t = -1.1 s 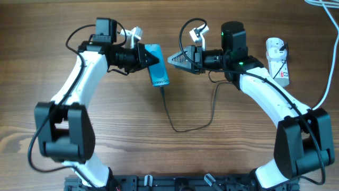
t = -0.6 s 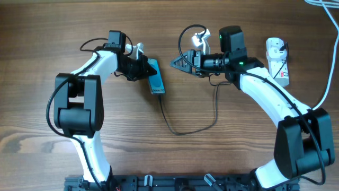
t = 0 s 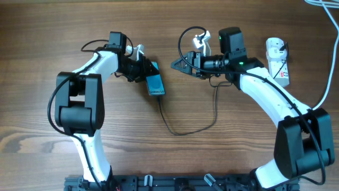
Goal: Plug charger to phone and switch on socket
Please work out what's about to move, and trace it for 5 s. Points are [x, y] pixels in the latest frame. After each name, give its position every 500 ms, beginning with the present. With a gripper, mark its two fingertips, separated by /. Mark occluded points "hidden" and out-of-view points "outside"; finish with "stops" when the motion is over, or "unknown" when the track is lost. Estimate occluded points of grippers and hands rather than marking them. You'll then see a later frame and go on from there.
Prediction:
robot's left gripper: [153, 76]/[159, 73] [148, 76]/[162, 70] [135, 71]/[152, 65] [121, 44]/[146, 40] stops
robot's right gripper: [172, 66]/[182, 70] [173, 68]/[183, 72] [178, 72]/[190, 75] [254, 47]/[254, 47] [302, 56]/[303, 56] [294, 60]/[294, 60] [289, 61]/[289, 61] [286, 60]/[287, 60] [285, 60]/[285, 60] [285, 62]/[285, 62] [298, 52]/[298, 52]

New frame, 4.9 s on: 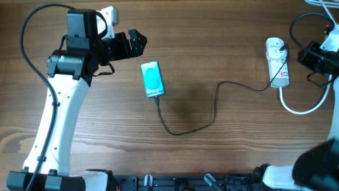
robot's left gripper: [121, 44]/[146, 40] [121, 44]/[145, 40] [121, 44]/[145, 40] [121, 44]/[145, 40] [121, 44]/[145, 40] [121, 44]/[145, 40] [121, 44]/[145, 40] [104, 43]/[133, 44] [97, 88]/[126, 92] [100, 100]/[127, 103] [100, 100]/[127, 103]
robot's right gripper: [300, 52]/[300, 53] [258, 58]/[285, 63] [259, 57]/[282, 70] [244, 74]/[272, 75] [245, 93]/[271, 94] [243, 96]/[267, 98] stops

